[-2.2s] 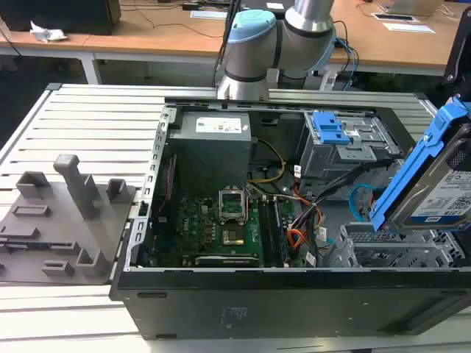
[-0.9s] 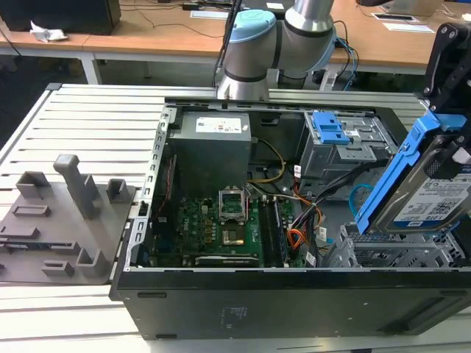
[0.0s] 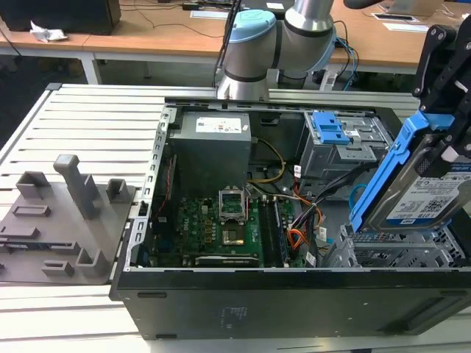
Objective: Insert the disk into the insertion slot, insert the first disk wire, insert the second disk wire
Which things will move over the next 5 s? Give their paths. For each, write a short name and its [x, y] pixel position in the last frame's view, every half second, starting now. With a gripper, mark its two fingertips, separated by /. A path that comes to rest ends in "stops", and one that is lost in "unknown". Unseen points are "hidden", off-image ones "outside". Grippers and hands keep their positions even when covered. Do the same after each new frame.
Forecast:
hard disk in blue caddy: [420, 176] [417, 179] [415, 183] [415, 183] [415, 184] [414, 185] [412, 187] [411, 189] [409, 194] [405, 201] [401, 208]
gripper: [414, 149]/[428, 168] [411, 152]/[425, 172] [408, 157]/[421, 176] [405, 158]/[418, 177] [407, 158]/[420, 176] [405, 162]/[417, 180] [405, 164]/[416, 182] [404, 166]/[415, 184] [402, 171]/[412, 189] [397, 178]/[407, 196] [393, 185]/[402, 203]

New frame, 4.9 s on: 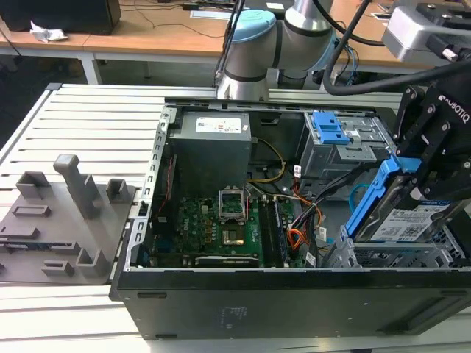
hard disk in blue caddy: [402, 206] [396, 217] [389, 228] [383, 239] [378, 248] stops
gripper: [394, 183]/[403, 201] [390, 189]/[399, 207] [387, 194]/[396, 212] [387, 194]/[395, 212] [386, 191]/[397, 214] [386, 191]/[397, 214] [391, 203]/[391, 204] [391, 203]/[391, 203] [396, 203]/[396, 203] [398, 204]/[398, 204] [393, 210]/[394, 211]

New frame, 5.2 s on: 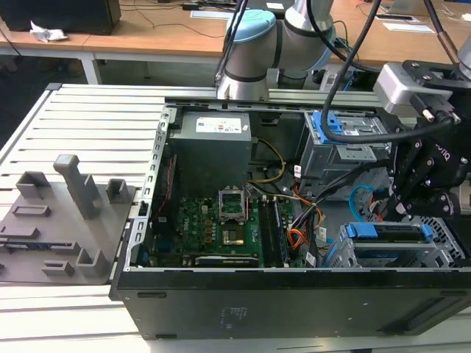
gripper: [391, 213]/[392, 214] [397, 215]/[397, 216] [399, 215]/[399, 216] [399, 215]/[399, 216] [399, 215]/[399, 216] [402, 215]/[402, 215] [405, 212]/[405, 212] [408, 207]/[408, 207] [411, 203]/[411, 204] [410, 201]/[412, 206] [407, 195]/[416, 212]

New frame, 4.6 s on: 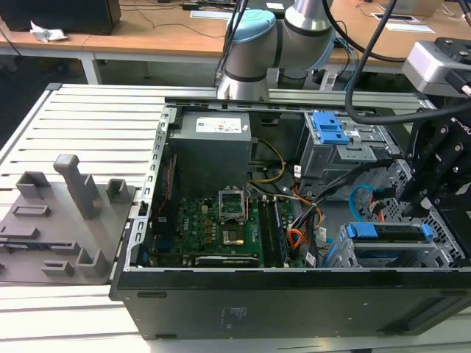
gripper: [409, 199]/[414, 208] [407, 194]/[417, 211] [409, 188]/[418, 205] [407, 183]/[416, 199] [404, 175]/[412, 190] [402, 173]/[410, 189] [398, 175]/[406, 190] [391, 174]/[398, 188] [386, 175]/[393, 188] [386, 178]/[393, 192] [385, 180]/[392, 194]

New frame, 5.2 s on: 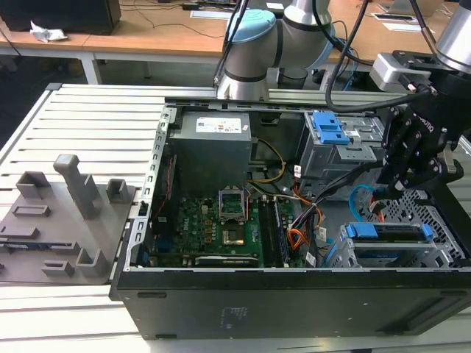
red-orange power cable with black connector: [378, 205] [378, 206] [379, 207] [379, 207] [380, 208] [382, 209] [384, 210] [386, 211] [387, 212] stops
gripper: [385, 180]/[392, 194] [388, 186]/[390, 189] [392, 186]/[394, 189] [394, 186]/[396, 190] [398, 193]/[400, 196] [401, 198]/[403, 202] [403, 202]/[406, 206] [406, 206]/[408, 210] [408, 209]/[410, 213] [410, 212]/[412, 216] [410, 212]/[412, 216]

